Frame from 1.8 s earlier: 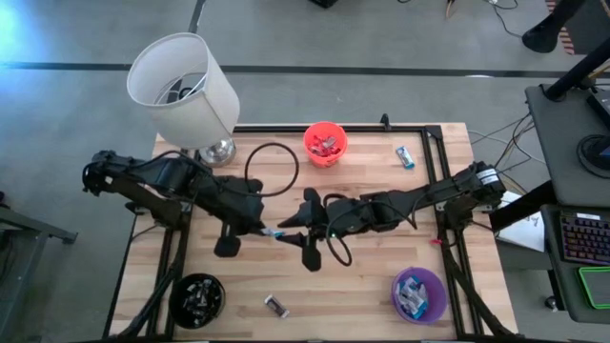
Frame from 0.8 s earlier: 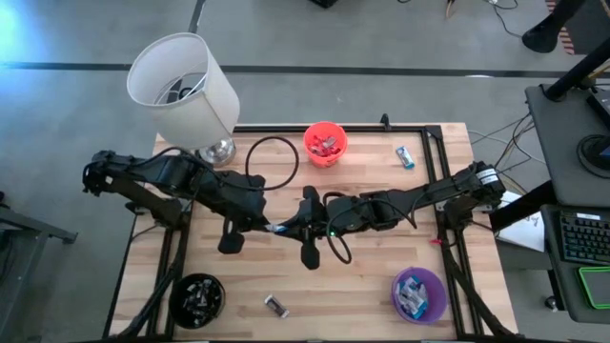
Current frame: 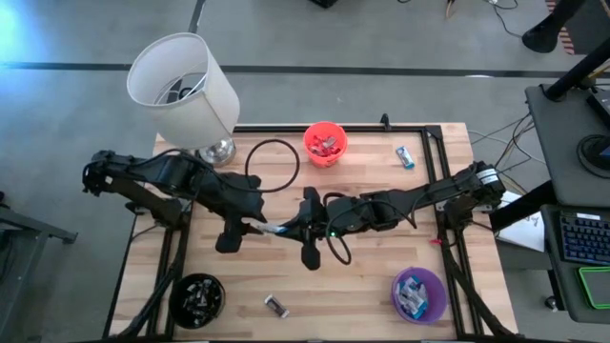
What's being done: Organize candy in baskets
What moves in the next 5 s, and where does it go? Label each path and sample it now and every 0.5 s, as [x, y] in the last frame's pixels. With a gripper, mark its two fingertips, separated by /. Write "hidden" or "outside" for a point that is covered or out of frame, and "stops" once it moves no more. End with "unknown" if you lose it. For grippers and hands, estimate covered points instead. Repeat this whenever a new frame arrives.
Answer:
blue and silver candy bar: [273, 228] hidden hidden hidden hidden hidden hidden [410, 293] stops
robot's left gripper: [266, 224]/[263, 233] [251, 218]/[249, 227] [249, 218]/[247, 227] [248, 218]/[246, 227] [248, 218]/[246, 227] [248, 218]/[246, 227] [248, 218]/[246, 227] [249, 217]/[247, 226] [251, 212]/[250, 221] [254, 202]/[254, 211] [255, 196]/[256, 205]
robot's right gripper: [278, 231]/[278, 230] [319, 245]/[319, 245] [360, 271]/[360, 271] [411, 292]/[412, 292] [417, 292]/[418, 291] [412, 294]/[413, 293] [412, 295]/[418, 291] [404, 269]/[413, 264] [392, 222]/[400, 218] [391, 175]/[400, 171] [398, 155]/[406, 152]

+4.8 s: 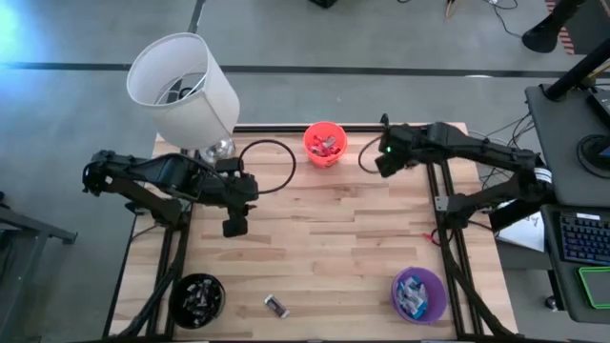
blue and silver candy bar: hidden hidden hidden [405, 157] [405, 157] [405, 157] [405, 158] [404, 158] hidden [415, 165] [405, 175]
robot's left gripper: [255, 196]/[256, 205] [255, 195]/[256, 205] [255, 191]/[256, 201] [255, 191]/[256, 201] [255, 191]/[257, 200] [255, 190]/[257, 199] [255, 190]/[257, 199] [255, 190]/[257, 199] [247, 167]/[250, 177] [245, 163]/[247, 172] [243, 163]/[246, 172]
robot's right gripper: [395, 159]/[403, 155] [400, 154]/[408, 151] [401, 159]/[410, 156] [403, 162]/[411, 159] [403, 160]/[411, 158] [403, 161]/[410, 159] [402, 165]/[409, 163] [405, 162]/[406, 162] [408, 167]/[409, 167] [409, 181]/[410, 181] [401, 192]/[402, 192]

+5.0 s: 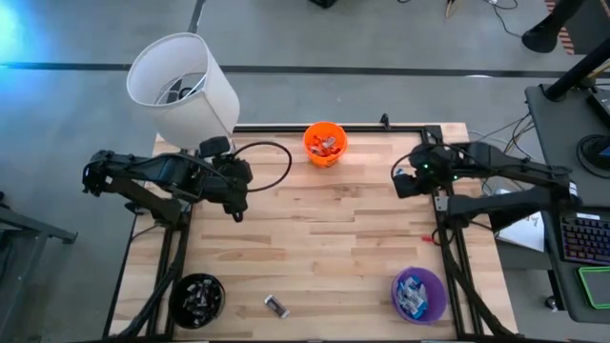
blue and silver candy bar: [405, 175] [411, 220] [418, 265] [420, 290] [415, 288] [409, 287] stops
robot's left gripper: [243, 163]/[246, 172] [239, 162]/[242, 171] [239, 163]/[241, 172] [239, 163]/[242, 172] [239, 163]/[242, 172] [240, 169]/[243, 179] [255, 197]/[259, 207] [266, 218]/[268, 227] [270, 229]/[271, 239] [266, 263]/[263, 273] [268, 276]/[265, 287]
robot's right gripper: [401, 192]/[402, 192] [404, 220]/[404, 220] [424, 275]/[425, 275] [430, 310]/[431, 310] [429, 307]/[435, 304] [407, 274]/[416, 270] [387, 221]/[393, 214] [400, 198]/[404, 189] [404, 195]/[408, 185] [401, 188]/[407, 180] [398, 189]/[404, 182]

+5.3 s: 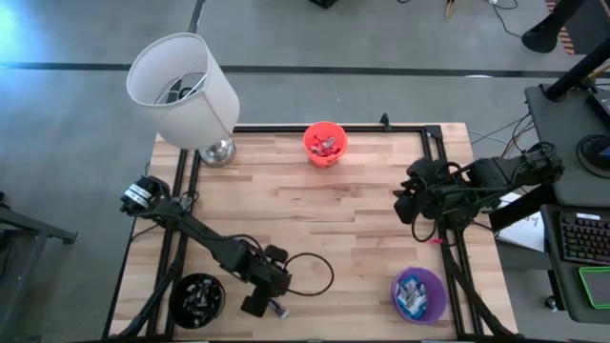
robot's left gripper: [279, 285]/[274, 295] [279, 295]/[274, 305] [279, 303]/[273, 312] [278, 302]/[274, 309] [272, 303]/[272, 303] [266, 300]/[266, 301] [229, 290]/[229, 290] [204, 299]/[204, 299] [195, 298]/[196, 301] [202, 298]/[203, 307] [221, 250]/[220, 262]

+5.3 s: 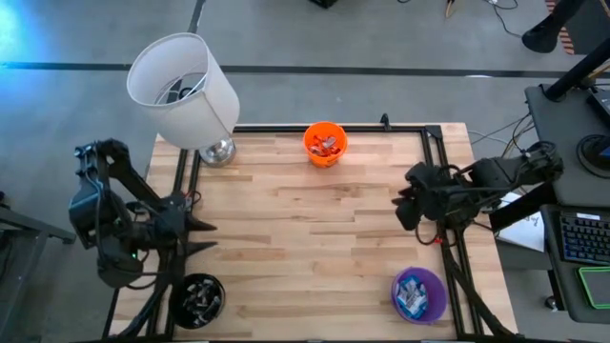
robot's left gripper: [218, 231]/[218, 243] [205, 205]/[206, 216] [208, 199]/[208, 209] [207, 197]/[208, 207] [204, 193]/[205, 203] [203, 191]/[203, 200] [199, 192]/[198, 201] [197, 189]/[196, 198] [195, 184]/[193, 193] [195, 183]/[193, 192] [200, 181]/[199, 190]
robot's right gripper: [393, 203]/[398, 196] [411, 177]/[414, 169] [436, 214]/[428, 203] [429, 239]/[420, 229] [419, 250]/[410, 241] [410, 258]/[403, 249] [406, 261]/[400, 252] [424, 276]/[414, 270] [418, 273]/[409, 265] [412, 268]/[404, 260] [412, 268]/[404, 260]

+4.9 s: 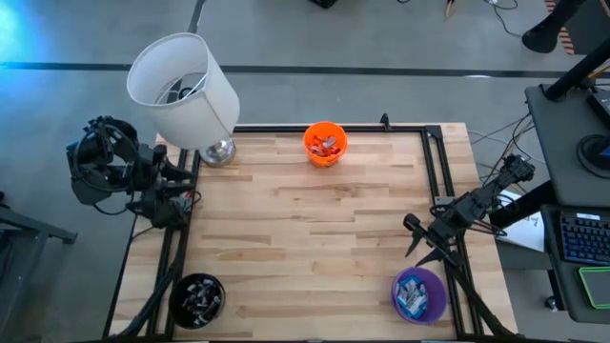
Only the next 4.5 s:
robot's left gripper: [198, 179]/[197, 188] [213, 192]/[214, 199] [200, 252]/[189, 261] [175, 282]/[162, 289] [172, 288]/[160, 293] [174, 285]/[163, 291] [182, 277]/[171, 283] stops

